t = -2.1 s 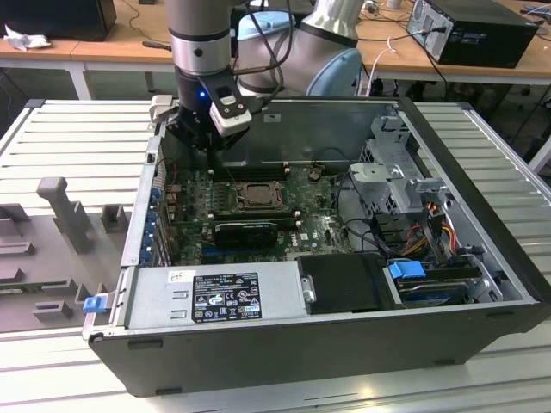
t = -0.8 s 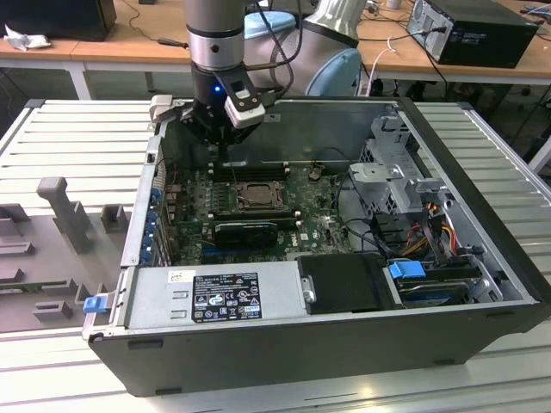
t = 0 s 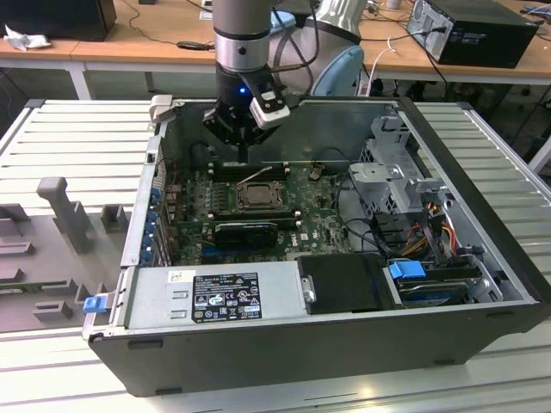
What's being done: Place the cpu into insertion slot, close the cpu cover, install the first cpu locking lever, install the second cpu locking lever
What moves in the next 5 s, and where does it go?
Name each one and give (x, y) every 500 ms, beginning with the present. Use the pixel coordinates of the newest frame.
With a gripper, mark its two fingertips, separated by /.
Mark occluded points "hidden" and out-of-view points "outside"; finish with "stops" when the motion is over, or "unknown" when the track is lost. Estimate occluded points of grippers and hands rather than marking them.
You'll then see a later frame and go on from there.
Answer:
gripper: (245, 162)/(245, 162) (250, 162)/(250, 162) (251, 164)/(251, 164) (254, 167)/(254, 168) (257, 170)/(257, 170) (260, 172)/(260, 172) (263, 174)/(263, 174) (265, 175)/(265, 175) stops

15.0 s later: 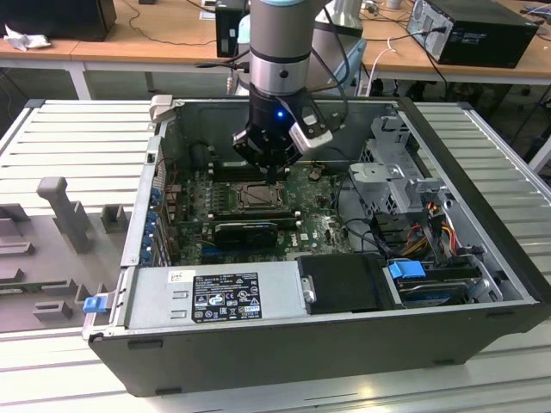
gripper: (271, 183)/(270, 183) (271, 187)/(271, 187) (272, 192)/(272, 192) (271, 189)/(271, 189) (271, 193)/(271, 193) (268, 193)/(268, 193) (267, 198)/(267, 198) (260, 200)/(259, 200) (253, 203)/(252, 203) (248, 204)/(247, 204) (244, 204)/(244, 204)

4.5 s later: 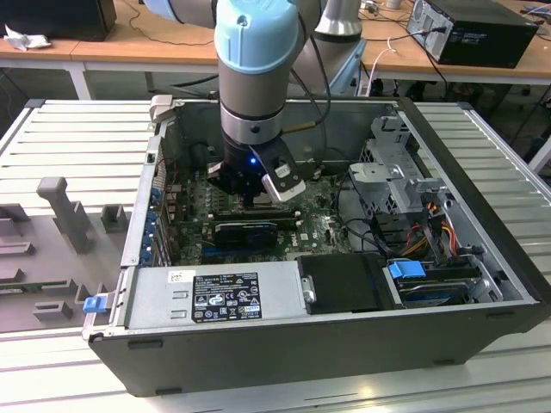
gripper: (248, 204)/(247, 204) (244, 204)/(244, 204) (242, 204)/(241, 204) (241, 206)/(241, 206) (239, 208)/(239, 208) stops

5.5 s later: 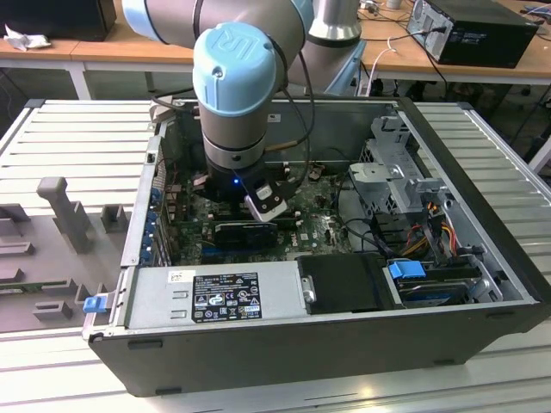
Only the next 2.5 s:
gripper: (235, 208)/(235, 208) (234, 208)/(234, 208) (234, 207)/(234, 207) (234, 198)/(233, 198) (234, 190)/(233, 190) (234, 188)/(233, 188)

